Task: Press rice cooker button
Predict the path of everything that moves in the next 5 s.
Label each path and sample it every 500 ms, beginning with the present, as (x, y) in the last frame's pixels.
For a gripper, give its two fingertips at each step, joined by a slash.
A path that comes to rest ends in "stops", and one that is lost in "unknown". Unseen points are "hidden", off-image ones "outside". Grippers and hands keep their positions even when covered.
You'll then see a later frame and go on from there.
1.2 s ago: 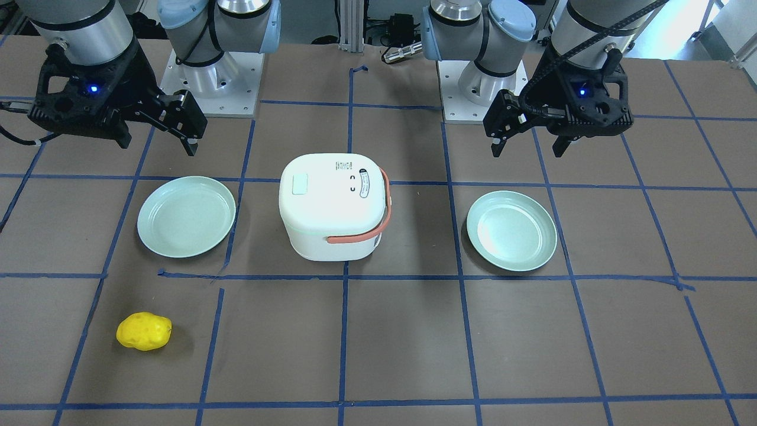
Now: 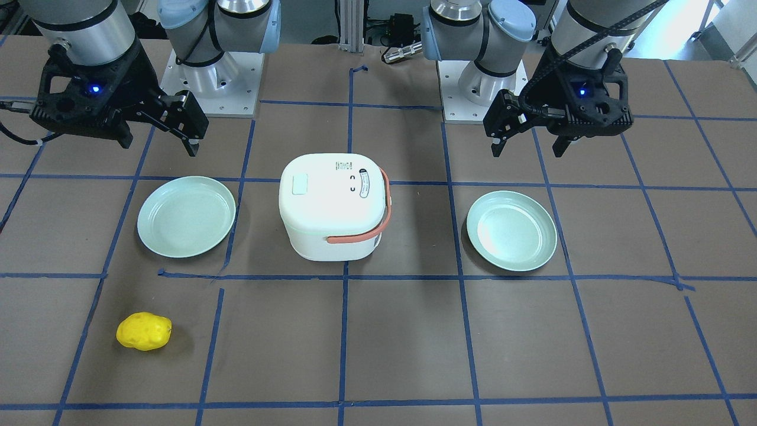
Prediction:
robot's right gripper: (192, 152)/(131, 143) (192, 152)/(132, 143) (193, 152)/(132, 144) (192, 155)/(151, 150) (205, 156)/(205, 156) (256, 165)/(256, 165) (284, 176)/(284, 176) (291, 180)/(291, 180) stops

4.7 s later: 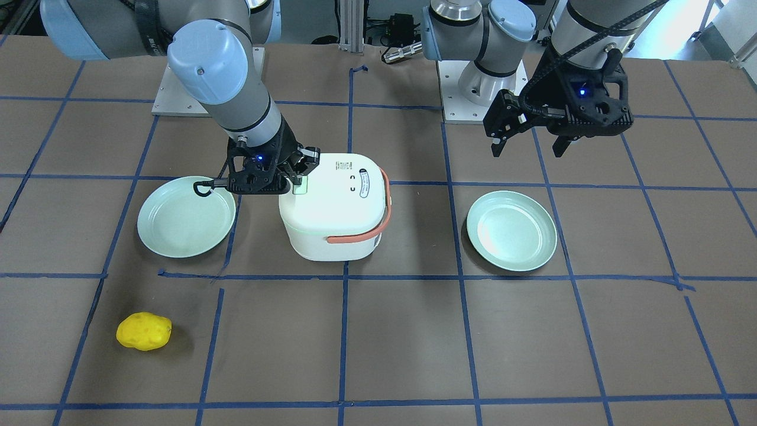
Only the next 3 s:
white rice cooker lid: (332, 193) (341, 183) (350, 173) (358, 164) (368, 162) (378, 161) (378, 161)
robot's right gripper: (296, 181)/(296, 181) (296, 181)/(296, 181) (294, 182)/(293, 182) (270, 178)/(227, 170) (226, 174)/(165, 167) (190, 165)/(126, 161) (185, 162)/(122, 157)

